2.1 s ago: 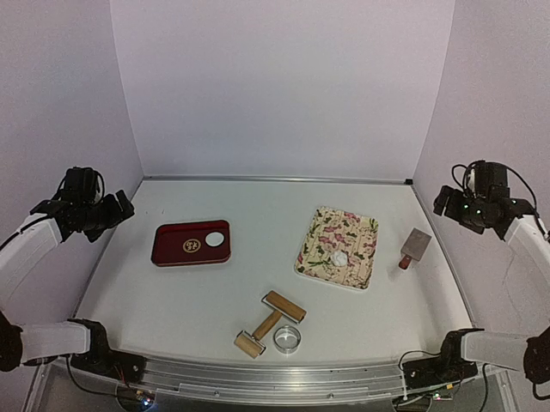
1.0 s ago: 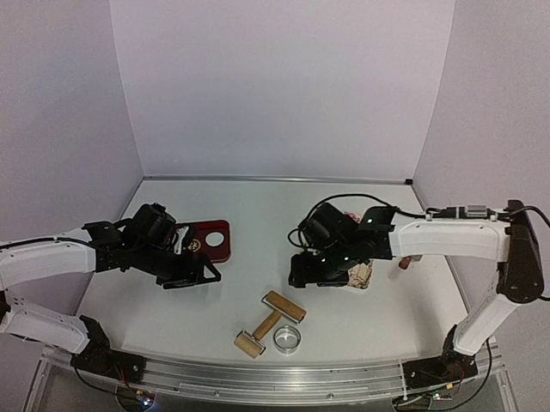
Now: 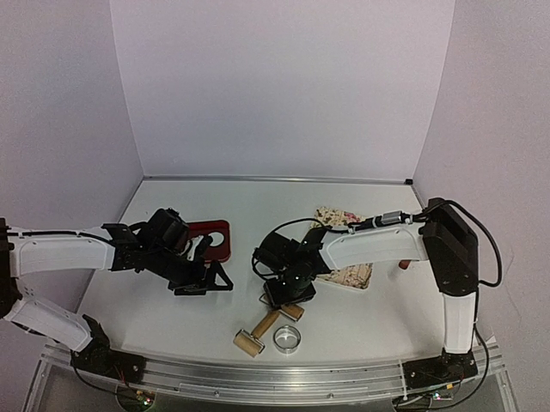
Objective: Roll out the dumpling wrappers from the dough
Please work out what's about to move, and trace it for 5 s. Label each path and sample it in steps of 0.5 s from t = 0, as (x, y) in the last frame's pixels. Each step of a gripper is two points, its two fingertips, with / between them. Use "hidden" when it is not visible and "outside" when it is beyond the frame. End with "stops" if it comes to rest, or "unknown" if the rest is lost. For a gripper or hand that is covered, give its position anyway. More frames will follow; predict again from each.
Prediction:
wooden double-ended roller: (269, 323) (262, 313) (268, 302) (269, 295) (266, 273) (263, 251) (266, 225) (263, 213) (260, 209) (257, 211) (263, 209)
left gripper: (233, 286)/(229, 290) (250, 279)/(247, 285) (264, 285)/(260, 290) (274, 296)/(270, 302) (273, 272)/(267, 277) (273, 248)/(265, 252) (276, 221)/(272, 232) (268, 210)/(264, 222) (265, 206)/(260, 219) (262, 206)/(259, 222) (256, 197)/(248, 216)
right gripper: (269, 303)/(277, 309) (272, 294)/(279, 301) (280, 281)/(286, 289) (282, 270)/(289, 277) (286, 232)/(296, 241) (289, 194)/(304, 205) (260, 200)/(278, 213) (262, 208)/(270, 219) (259, 212)/(264, 223) (256, 213)/(262, 222) (266, 207)/(272, 214)

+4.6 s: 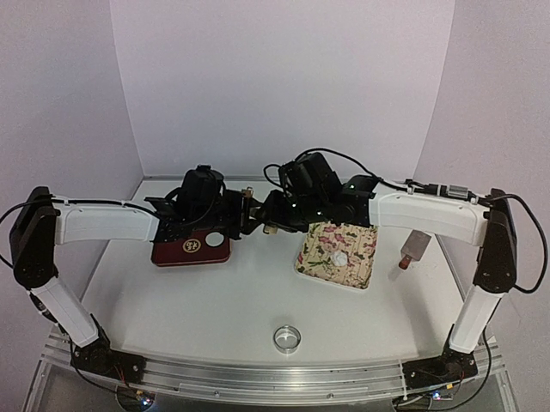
wooden double-ended roller: (256, 212) (265, 208) (268, 206) (267, 205) (269, 208) (269, 213) (267, 216) (268, 217) (309, 215) (371, 216) (376, 221)
left gripper: (261, 205)/(258, 222) (255, 194)/(244, 214) (252, 192)/(238, 212) (255, 197)/(247, 208) (256, 200)/(252, 206) (256, 205)/(252, 210) (256, 208)/(252, 213) (257, 208)/(254, 213) (274, 216)/(270, 221) (299, 232)/(295, 236) (305, 245)/(302, 248)
right gripper: (255, 213)/(262, 221) (270, 205)/(276, 211) (280, 200)/(284, 205) (282, 198)/(286, 204) (281, 197)/(287, 210) (277, 202)/(286, 220) (278, 210)/(284, 225) (278, 210)/(284, 225) (315, 209)/(322, 219) (373, 209)/(381, 215) (376, 215)/(384, 221)

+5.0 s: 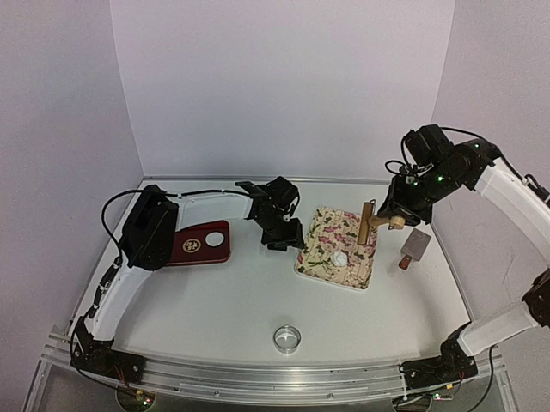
wooden double-ended roller: (376, 221) (368, 229) (361, 237) (334, 255) (312, 268) (307, 273) (308, 274) (303, 275) stops
floral tray: (338, 247) (334, 250) (331, 253) (316, 263) (308, 268) stops
white dough piece: (339, 258) (336, 261) (333, 264) (308, 282) (294, 292) stops
left gripper: (305, 245)/(302, 248) (302, 250)/(299, 254) (299, 255)/(296, 260) (284, 266)/(281, 271) (276, 271)/(273, 276) stops
right gripper: (376, 215)/(384, 221) (369, 222)/(377, 228) (362, 228)/(370, 235) (334, 245)/(343, 251) (312, 258)/(322, 264) (306, 263)/(317, 268) (306, 264)/(317, 268) (300, 266)/(312, 269) stops

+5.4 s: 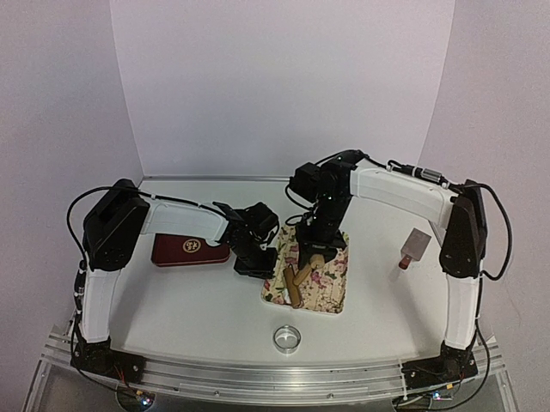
wooden double-ended roller: (301, 277) (298, 278) (296, 279) (296, 279) (298, 277) (300, 275) (309, 273) (328, 271) (319, 258) (297, 256) (290, 266)
white dough piece: (290, 295) (290, 296) (289, 296) (289, 296) (288, 295) (287, 292) (286, 290) (284, 288) stops
left gripper: (274, 273)/(272, 278) (274, 273)/(272, 278) (274, 273)/(272, 278) (273, 273)/(271, 278) (271, 273)/(269, 278) (268, 272)/(265, 277) (267, 272)/(264, 277) (265, 270)/(262, 276) (266, 264)/(263, 269) (264, 264)/(261, 269) (260, 267)/(257, 272)
right gripper: (298, 268)/(310, 270) (294, 269)/(306, 271) (292, 271)/(304, 272) (293, 270)/(305, 272) (296, 267)/(308, 269) (300, 263)/(312, 266) (308, 262)/(320, 265) (325, 261)/(337, 264) (316, 248)/(328, 251) (295, 247)/(306, 251) (286, 256)/(298, 260)

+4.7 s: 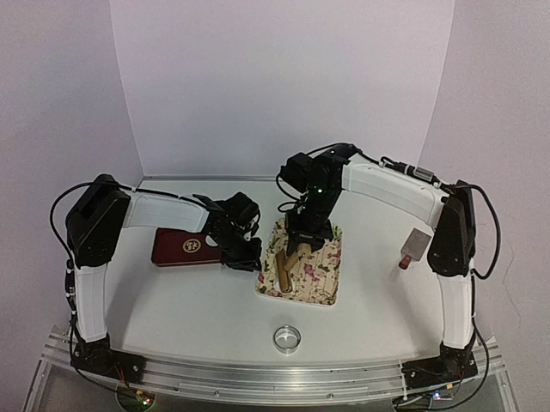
wooden double-ended roller: (290, 264) (290, 267) (290, 269) (287, 269) (286, 269) (286, 269) (286, 269) (288, 269) (291, 270) (295, 270) (301, 270)
right gripper: (286, 255)/(298, 258) (286, 257)/(298, 261) (286, 259)/(298, 263) (284, 260)/(297, 263) (284, 260)/(296, 263) (284, 260)/(296, 263) (284, 260)/(296, 263) (287, 260)/(298, 263) (292, 260)/(302, 264) (297, 260)/(306, 265) (304, 259)/(313, 264)

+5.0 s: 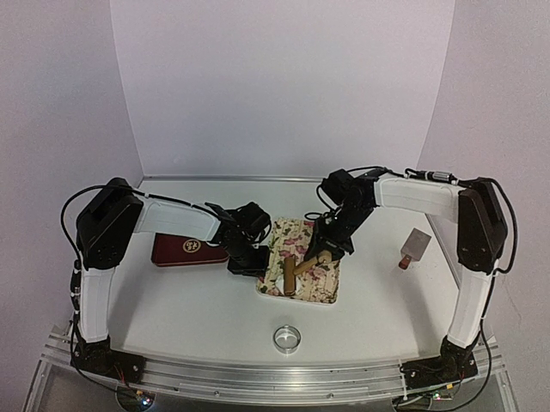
wooden double-ended roller: (302, 270) (311, 270) (320, 271) (329, 271) (336, 273) (341, 272) (345, 262) (336, 250) (318, 248) (314, 253) (311, 261)
floral tray: (302, 260) (302, 260) (302, 260) (302, 260) (302, 259) (302, 258) (298, 252) (293, 247) stops
white dough piece: (286, 284) (294, 283) (300, 284) (309, 283) (318, 282) (324, 279) (326, 273) (316, 271) (310, 274) (307, 273) (305, 274)
left gripper: (266, 271)/(264, 276) (266, 271)/(264, 276) (266, 271)/(264, 276) (266, 271)/(264, 276) (266, 271)/(264, 276) (266, 269)/(264, 274) (263, 265)/(260, 270) (259, 260)/(256, 265) stops
right gripper: (304, 259)/(314, 264) (314, 258)/(323, 264) (324, 260)/(332, 266) (333, 261)/(341, 267) (340, 262)/(349, 268) (346, 260)/(354, 265) (348, 250)/(357, 255) (335, 240)/(346, 244) (316, 238)/(327, 242) (312, 242)/(323, 247) (310, 250)/(320, 254)

